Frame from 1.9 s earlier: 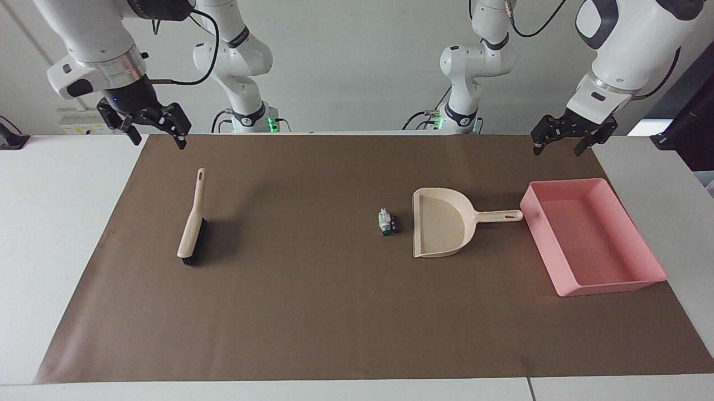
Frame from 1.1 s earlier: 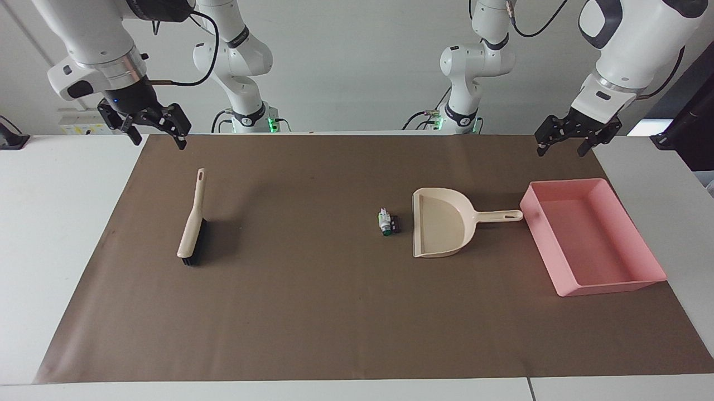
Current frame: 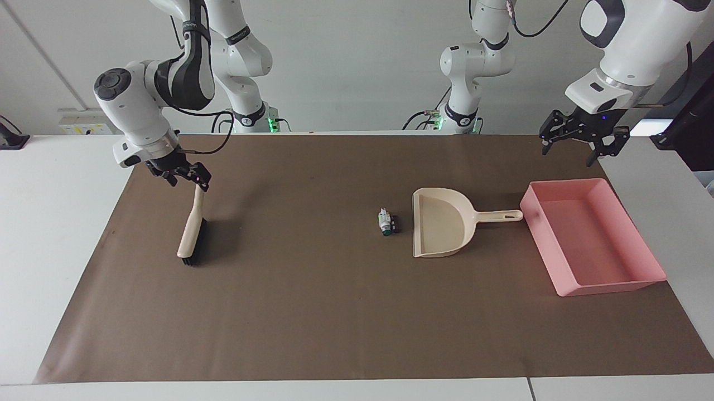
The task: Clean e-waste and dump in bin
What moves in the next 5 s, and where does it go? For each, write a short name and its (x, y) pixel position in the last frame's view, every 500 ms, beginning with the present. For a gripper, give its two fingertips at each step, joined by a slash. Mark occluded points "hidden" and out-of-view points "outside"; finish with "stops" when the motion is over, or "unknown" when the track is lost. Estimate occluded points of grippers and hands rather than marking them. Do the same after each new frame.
beige hand brush: (193, 227) (193, 227) (193, 227) (193, 227) (193, 227) (193, 227) (192, 228) (214, 227) (267, 217) (316, 213) (350, 214)
robot's left gripper: (549, 151)/(590, 161) (542, 164)/(573, 187) (512, 190)/(526, 216) (495, 202)/(505, 227) (488, 205)/(497, 229) (486, 210)/(492, 228) (491, 215)/(494, 224) (501, 205)/(504, 214) (488, 201)/(491, 210) (479, 200)/(482, 209) (479, 200)/(482, 209)
robot's right gripper: (176, 185)/(205, 190) (183, 195)/(211, 198) (185, 197)/(213, 199) (187, 197)/(214, 198) (192, 198)/(211, 199) (194, 199)/(210, 199) (197, 200)/(205, 200) (208, 199)/(216, 198) (264, 189)/(273, 189) (315, 186)/(323, 186) (351, 190)/(359, 190)

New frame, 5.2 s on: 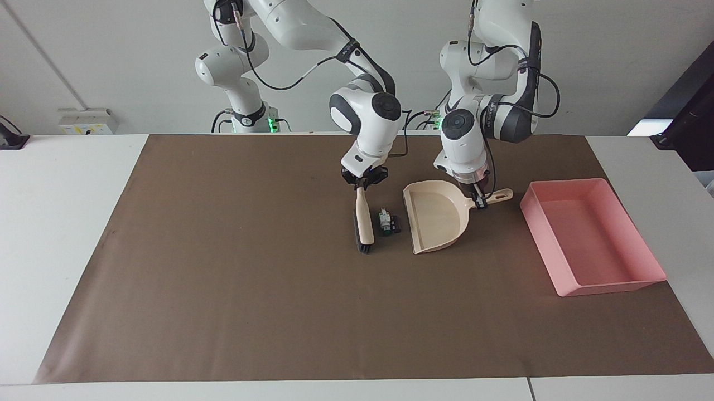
beige hand brush: (364, 215) (394, 206) (426, 205) (420, 200) (326, 207) (238, 234) (190, 238) (187, 235) (189, 231) stops
beige dustpan: (442, 214) (442, 214) (442, 215) (444, 220) (446, 217) (484, 212) (550, 205) (604, 201) (620, 212) (624, 210) (630, 194)
white and green push-button switch: (384, 222) (404, 213) (436, 210) (438, 213) (439, 211) (477, 205) (542, 197) (595, 192) (599, 207) (578, 222) (557, 229)
small black component: (395, 224) (413, 223) (453, 234) (451, 236) (456, 237) (500, 234) (571, 226) (628, 220) (605, 235) hidden hidden
robot's left gripper: (479, 200)/(482, 209) (479, 200)/(482, 209) (480, 203)/(483, 211) (482, 210)/(486, 218) (481, 208)/(484, 217) (525, 201)/(530, 210) (594, 189)/(602, 198) (653, 176)/(663, 185) (677, 183)/(686, 193) (682, 180)/(690, 190) (697, 152)/(706, 162)
robot's right gripper: (357, 189)/(364, 189) (381, 183)/(389, 182) (415, 185)/(422, 182) (414, 174)/(421, 172) (326, 175)/(335, 176) (238, 200)/(247, 200) (190, 207)/(198, 207) (190, 206)/(198, 206) (193, 204)/(201, 204) (188, 202)/(208, 201) (169, 205)/(206, 202)

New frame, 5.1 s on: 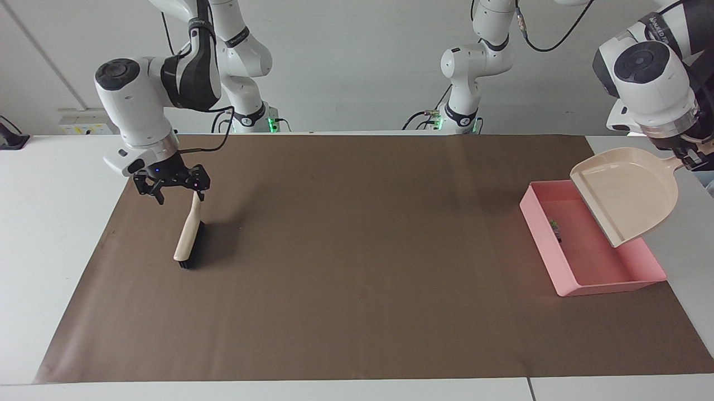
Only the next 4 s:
beige dustpan: (630, 192) (550, 202) (481, 213) (459, 222) (453, 224) stops
robot's left gripper: (689, 153)/(698, 163) (600, 179)/(606, 189) (521, 201)/(523, 210) (500, 216)/(501, 225) (493, 219)/(494, 229) (501, 195)/(514, 219) (501, 197)/(534, 206) (536, 178)/(575, 181) (546, 145)/(586, 148)
robot's right gripper: (164, 202)/(201, 199) (127, 157)/(170, 160) (113, 143)/(155, 148) (126, 140)/(165, 146) (131, 140)/(169, 146) (134, 142)/(175, 145) stops

